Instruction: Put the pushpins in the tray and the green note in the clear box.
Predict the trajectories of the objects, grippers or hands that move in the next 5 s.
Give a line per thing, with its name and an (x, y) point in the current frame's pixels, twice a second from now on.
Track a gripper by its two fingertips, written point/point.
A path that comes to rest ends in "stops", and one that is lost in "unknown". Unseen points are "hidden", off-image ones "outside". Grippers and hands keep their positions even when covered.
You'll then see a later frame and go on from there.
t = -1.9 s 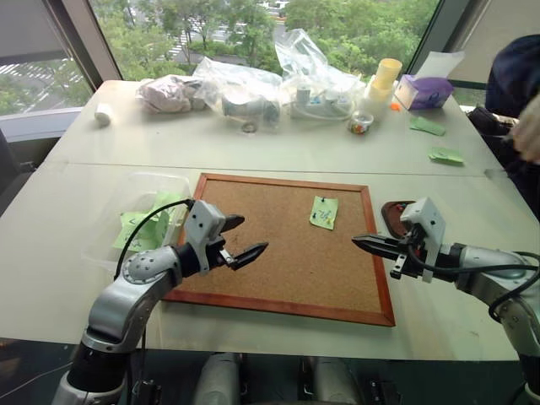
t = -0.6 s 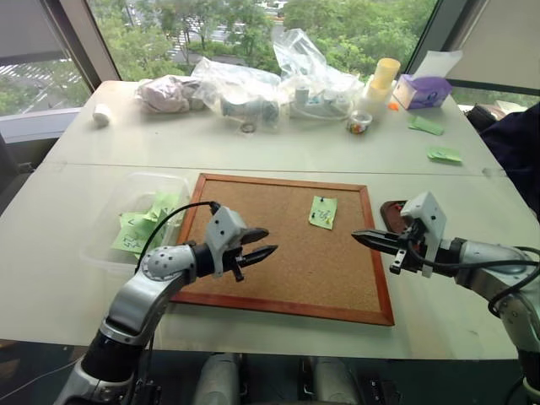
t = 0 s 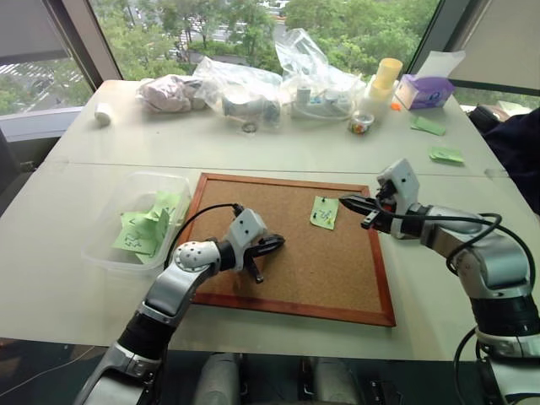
dark blue pushpin: (324, 199) (324, 199) (321, 199) (331, 199) (380, 202) (393, 209) (380, 210) (374, 210) hidden hidden hidden
yellow pushpin: (329, 222) (329, 222) (326, 221) (325, 221) (325, 221) (325, 221) (325, 221) (325, 221) (324, 221) (324, 221) (343, 220)
right gripper: (338, 199)/(343, 197) (315, 202)/(330, 191) (310, 202)/(323, 194) (327, 200)/(331, 197) (378, 203)/(381, 200) (391, 210)/(395, 207) (388, 214)/(393, 211) (379, 216)/(384, 212) (350, 219)/(357, 213) (322, 221)/(330, 214) (337, 221)/(344, 216)

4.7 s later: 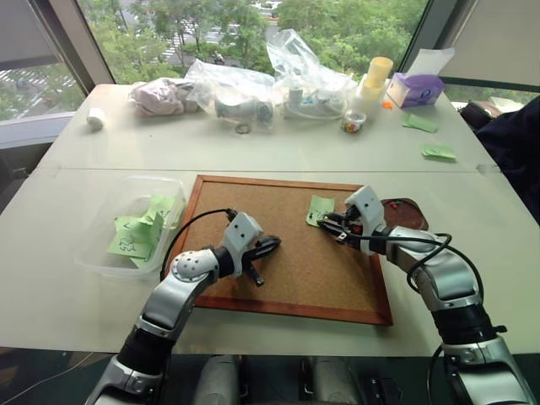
green note: (321, 212) (321, 212) (321, 212) (321, 212) (321, 212) (321, 212) (321, 211) (320, 207) (318, 206) (313, 204) (308, 205)
yellow pushpin: (323, 221) (357, 219) (390, 218) (413, 217) hidden (413, 215) (413, 215) (412, 215) (412, 214) hidden hidden
dark green pushpin: (310, 214) (312, 216) (313, 217) (314, 218) (314, 218) (314, 218) (313, 218) (312, 214) (310, 212) (304, 210) (301, 209)
left gripper: (278, 237)/(281, 241) (279, 238)/(282, 243) (280, 240)/(282, 244) (280, 240)/(283, 245) (281, 240)/(283, 245) (280, 240)/(283, 245) (279, 240)/(282, 245) (277, 240)/(279, 245) (278, 208)/(289, 217) (298, 182)/(308, 188) (307, 185)/(311, 188)
right gripper: (316, 222)/(324, 216) (351, 220)/(358, 215) (386, 218)/(391, 215) (391, 215)/(409, 210) (348, 202)/(364, 194) (305, 223)/(318, 212) (307, 221)/(315, 215) (309, 215)/(312, 211) (307, 214)/(310, 210) (301, 212)/(303, 208) (298, 210)/(301, 207)

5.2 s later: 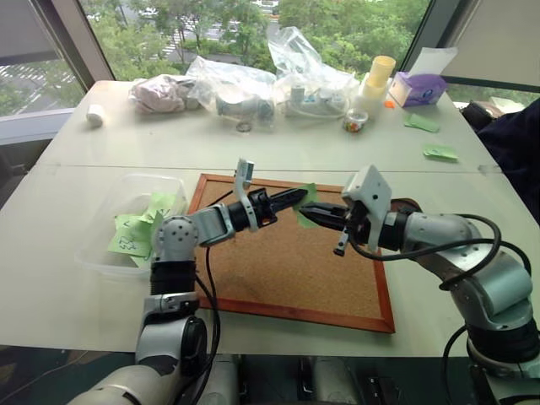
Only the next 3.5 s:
green note: (306, 206) (296, 213) (259, 189) (229, 182) (203, 185) (170, 202) (154, 216) (153, 219)
dark green pushpin: (301, 209) (389, 186) (407, 207) hidden hidden hidden hidden hidden
left gripper: (305, 190)/(308, 192) (296, 197)/(300, 198) (261, 174)/(264, 176) (232, 167)/(234, 169) (206, 170)/(208, 173) (164, 189)/(176, 194) (151, 198)/(170, 211) (176, 199)/(197, 223)
right gripper: (299, 210)/(301, 207) (386, 186)/(389, 183) (404, 208)/(408, 205) (402, 210)/(416, 204) (386, 197)/(417, 187) (341, 212)/(364, 192) (321, 225)/(340, 199) (328, 229)/(346, 202)

